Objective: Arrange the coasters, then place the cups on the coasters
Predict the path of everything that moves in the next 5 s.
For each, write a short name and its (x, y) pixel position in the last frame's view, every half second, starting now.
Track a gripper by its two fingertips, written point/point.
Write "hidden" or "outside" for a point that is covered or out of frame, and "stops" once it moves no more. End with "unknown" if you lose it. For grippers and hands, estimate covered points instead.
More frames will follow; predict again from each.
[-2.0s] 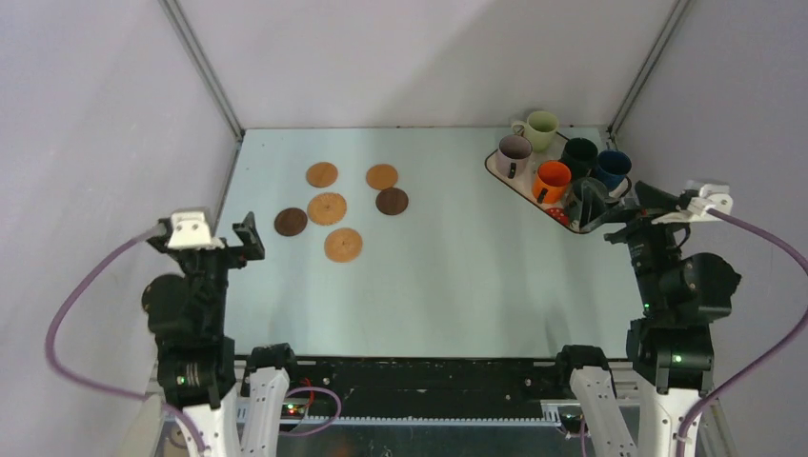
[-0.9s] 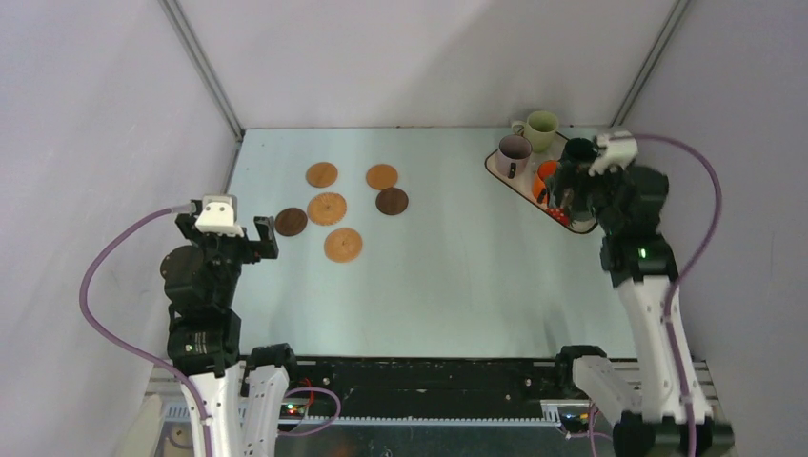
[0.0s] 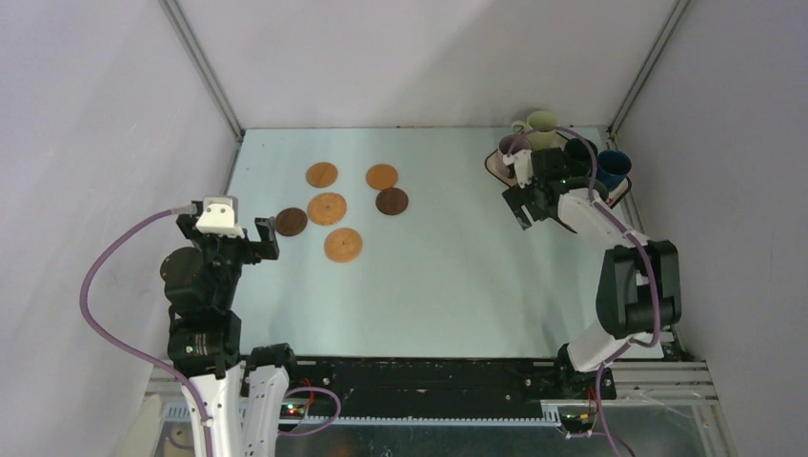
cream tray with dark rim: (558, 178) (558, 178) (558, 178) (558, 178) (558, 178) (557, 182) (556, 194) (554, 204) stops
lilac mug: (513, 155) (513, 155) (513, 155) (513, 155) (513, 155) (513, 156) (510, 165) (507, 173) stops
light green mug: (538, 130) (538, 130) (538, 130) (538, 130) (538, 130) (539, 132) (540, 142) (538, 151) stops
orange mug: hidden (550, 182) hidden (550, 182) (553, 182) (552, 185) hidden hidden (542, 206) stops
dark green mug: (578, 158) (578, 158) (578, 158) (578, 158) (578, 158) (578, 161) (578, 172) (575, 182) (574, 184) hidden hidden
dark blue mug: (611, 170) (611, 170) (611, 170) (611, 170) (611, 170) (611, 175) (609, 187) (607, 198) stops
grey mug: (586, 198) (586, 198) (586, 198) (586, 198) (586, 198) (585, 203) (581, 216) (577, 227) (576, 230) (576, 230) hidden
left gripper: (192, 208)/(270, 218) (193, 207)/(270, 218) (193, 207)/(270, 218) (193, 207)/(270, 218) (193, 207)/(270, 218) (194, 208)/(270, 220) (194, 208)/(270, 220) (194, 208)/(270, 220) (195, 208)/(270, 220) (200, 208)/(276, 223) (208, 205)/(280, 220)
right gripper: (524, 228)/(534, 222) (524, 237)/(533, 231) (538, 236)/(545, 231) (548, 229)/(554, 225) (548, 228)/(554, 225) (548, 232)/(554, 228) (546, 242)/(552, 238) (542, 252)/(549, 247) (531, 270)/(541, 262) (529, 255)/(541, 248) (511, 236)/(529, 232)

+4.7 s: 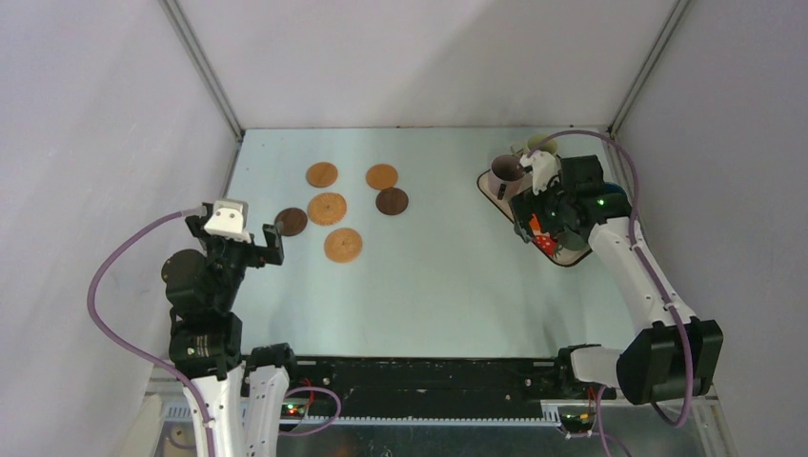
large tan woven coaster: (343, 245) (343, 245) (343, 245) (343, 245) (343, 245) (343, 245) (348, 246) (370, 251) (391, 256) stops
left gripper: (203, 208)/(279, 225) (213, 201)/(282, 216) (219, 197)/(284, 212) (222, 196)/(286, 211) (258, 212)/(305, 224) (304, 233)/(329, 242) (347, 251)/(354, 258) (375, 257)/(382, 264) (404, 262)/(410, 269) (400, 230)/(408, 237) (382, 194)/(392, 201)
right gripper: (523, 242)/(537, 236) (499, 230)/(521, 227) (487, 227)/(512, 225) (482, 230)/(507, 228) (493, 230)/(516, 232) (508, 229)/(528, 237) (520, 228)/(538, 241) stops

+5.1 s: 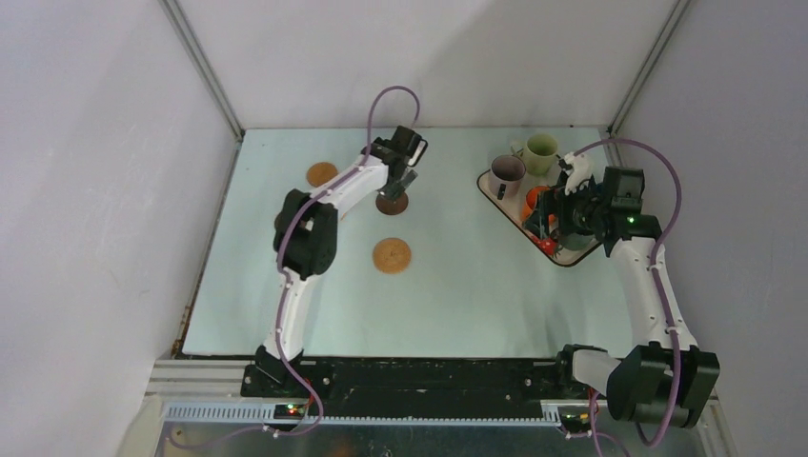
large tan woven coaster: hidden hidden hidden hidden (327, 208) (327, 208) (327, 208) (329, 209) (334, 210) (354, 214) hidden
left gripper: (383, 193)/(393, 199) (381, 202)/(391, 209) (380, 211)/(390, 218) (364, 207)/(373, 214) (342, 206)/(351, 212) (336, 196)/(346, 201) (332, 191)/(342, 195) (330, 200)/(339, 205) (339, 206)/(347, 211) (371, 215)/(379, 222) (401, 214)/(409, 221)

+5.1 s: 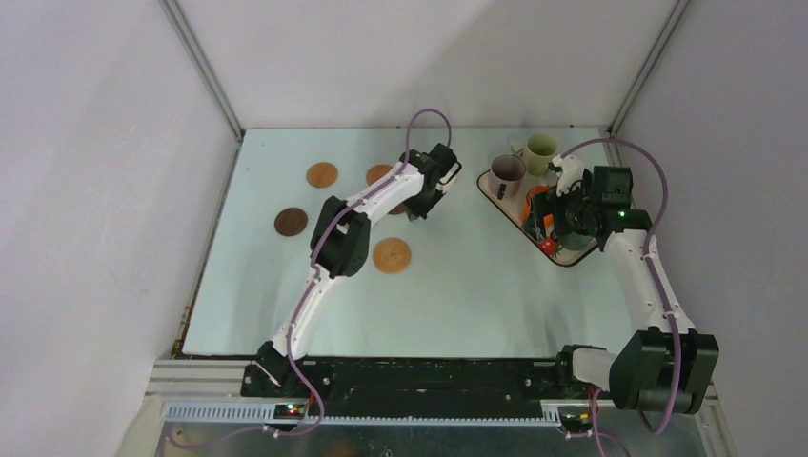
large tan woven coaster: hidden (360, 215) (353, 217) (345, 220) (334, 217) stops
dark brown wooden coaster: (394, 201) (394, 201) (387, 212) (379, 223) (353, 242) (345, 247) stops
left gripper: (405, 213)/(413, 220) (396, 185)/(408, 190) (381, 203)/(391, 208) (365, 222)/(374, 227) (337, 232)/(346, 237) (324, 229)/(334, 234) (319, 209)/(329, 214) (310, 231)/(318, 236) (309, 242)/(316, 247) (339, 247)/(347, 253) (359, 260)/(367, 266)

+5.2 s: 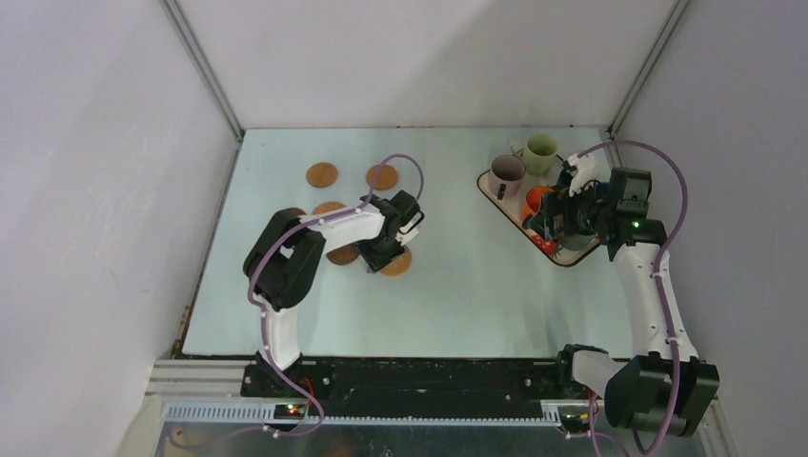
large tan woven coaster: (393, 258) (407, 255) (423, 251) stops
dark brown wooden coaster: (342, 249) (342, 249) (342, 249) (342, 249) (342, 249) (342, 249) (346, 251) (351, 254) (357, 255) (362, 257) (365, 258)
left gripper: (367, 266)/(375, 271) (383, 260)/(391, 265) (400, 253)/(407, 259) (358, 245)/(367, 251) (335, 243)/(344, 249) (341, 246)/(349, 252) (356, 252)/(363, 259) (358, 248)/(365, 254) (352, 239)/(360, 244) (347, 229)/(356, 234) (345, 238)/(354, 242)

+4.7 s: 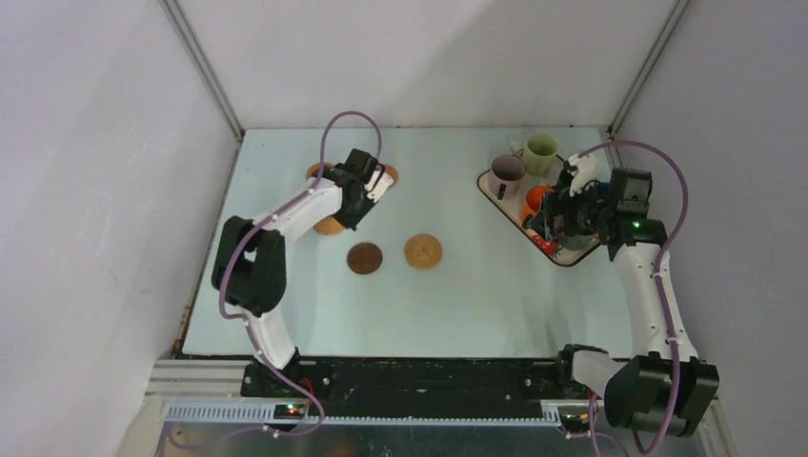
large tan woven coaster: (331, 218) (331, 218) (331, 218) (331, 218) (331, 218) (331, 219) (334, 220) (342, 224) (345, 229) (346, 230) (356, 227)
left gripper: (345, 225)/(353, 230) (343, 231)/(352, 235) (338, 214)/(348, 219) (333, 218)/(342, 222) (335, 219)/(342, 223) (340, 220)/(346, 224) (346, 221)/(352, 225) (353, 215)/(360, 220) (352, 200)/(361, 205) (348, 218)/(355, 222) (358, 220)/(364, 224)

